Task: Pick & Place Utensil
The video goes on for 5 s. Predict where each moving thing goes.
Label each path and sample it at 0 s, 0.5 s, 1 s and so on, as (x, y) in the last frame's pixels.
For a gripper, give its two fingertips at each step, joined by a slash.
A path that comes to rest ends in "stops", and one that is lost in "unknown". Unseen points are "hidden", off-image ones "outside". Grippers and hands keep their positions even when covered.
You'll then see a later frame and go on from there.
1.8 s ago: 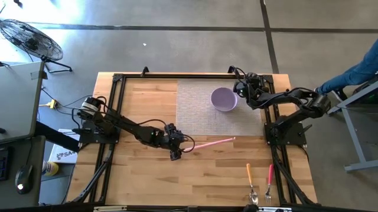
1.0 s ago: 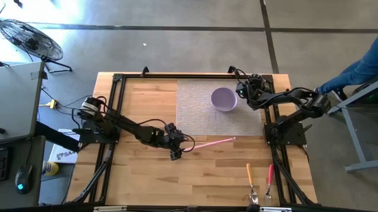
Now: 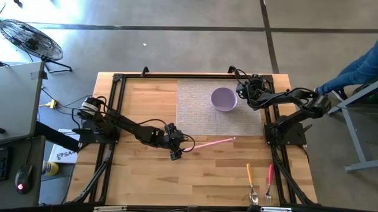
robot's left gripper: (182, 134)/(185, 148) (182, 134)/(185, 148) (182, 134)/(185, 148) (182, 134)/(185, 148) (182, 134)/(186, 148) (184, 137)/(187, 152) (185, 140)/(186, 156) (181, 140)/(180, 156) (177, 139)/(177, 155) (174, 136)/(175, 152) (174, 136)/(175, 152)
robot's right gripper: (247, 84)/(259, 87) (246, 85)/(259, 88) (245, 89)/(258, 92) (247, 91)/(260, 94) (242, 95)/(254, 98) (238, 98)/(248, 99) (222, 111)/(229, 107) (209, 140)/(212, 130) (190, 161)/(188, 150) (188, 153)/(187, 147) (190, 150)/(190, 148)

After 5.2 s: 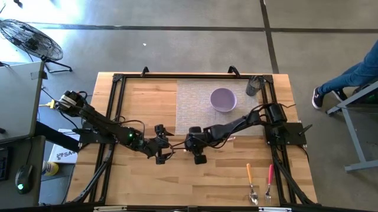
pink straw: (209, 144) (210, 145) hidden hidden (261, 69) (256, 71) (252, 72) (249, 72) stops
robot's right gripper: (190, 149)/(190, 148) (188, 144)/(188, 144) (205, 108)/(205, 108) (258, 63)/(258, 63) (262, 54)/(262, 54) (259, 56)/(259, 56) (256, 63)/(263, 62) (230, 84)/(237, 79) (207, 127)/(211, 120) (226, 168)/(231, 162) (249, 188)/(256, 183)

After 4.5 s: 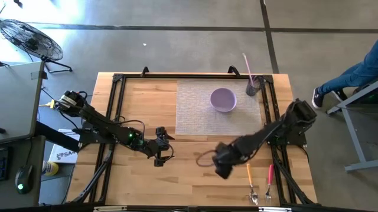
orange-handled spoon: (252, 184) (252, 184) (252, 184) (251, 184) (250, 184) (249, 185) (248, 185) (248, 181) (243, 163) (239, 154) (239, 153)
robot's right gripper: (226, 168)/(231, 162) (249, 188)/(256, 183) (249, 187)/(256, 183) (249, 185)/(252, 183) (246, 183)/(249, 181) (244, 181)/(248, 179) (246, 181)/(249, 179) (245, 175)/(246, 174) (241, 156)/(243, 154) (237, 153)/(239, 152) (237, 152)/(239, 150)

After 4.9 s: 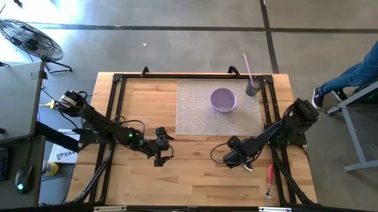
orange-handled spoon: (240, 154) (236, 147) (229, 124) (222, 100) (221, 95) (220, 98) (220, 98) (220, 98) (220, 98) (215, 97) (214, 98)
robot's right gripper: (237, 153)/(239, 151) (231, 147)/(232, 146) (217, 114)/(218, 113) (214, 85)/(215, 85) (218, 93)/(218, 93) (217, 97)/(219, 96) (217, 104)/(220, 101) (238, 110)/(242, 109) (238, 101)/(241, 101) (230, 101)/(233, 101) (229, 101)/(233, 100)

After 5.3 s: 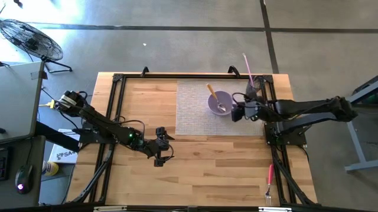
robot's right gripper: (233, 105)/(236, 104) (234, 145)/(237, 143) (258, 176)/(262, 174) (264, 180)/(268, 177) (267, 183)/(273, 177) (264, 184)/(269, 178) (265, 184)/(271, 178) (267, 184)/(271, 178) (263, 179)/(267, 172) (273, 184)/(276, 177) (272, 185)/(276, 177)

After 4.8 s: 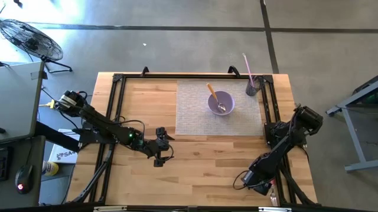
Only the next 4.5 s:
red-handled fork: (272, 187) (271, 189) (270, 190) (268, 191) (268, 191) (268, 191) (259, 183) (239, 167) (225, 147) (215, 118)
robot's right gripper: (271, 185)/(275, 177) (272, 186)/(276, 179) (261, 185)/(265, 179) (260, 185)/(266, 179) (266, 189)/(271, 183) (265, 188)/(267, 187) (257, 183)/(258, 182) (238, 168)/(239, 167) (222, 150)/(223, 148) (212, 116)/(214, 115)

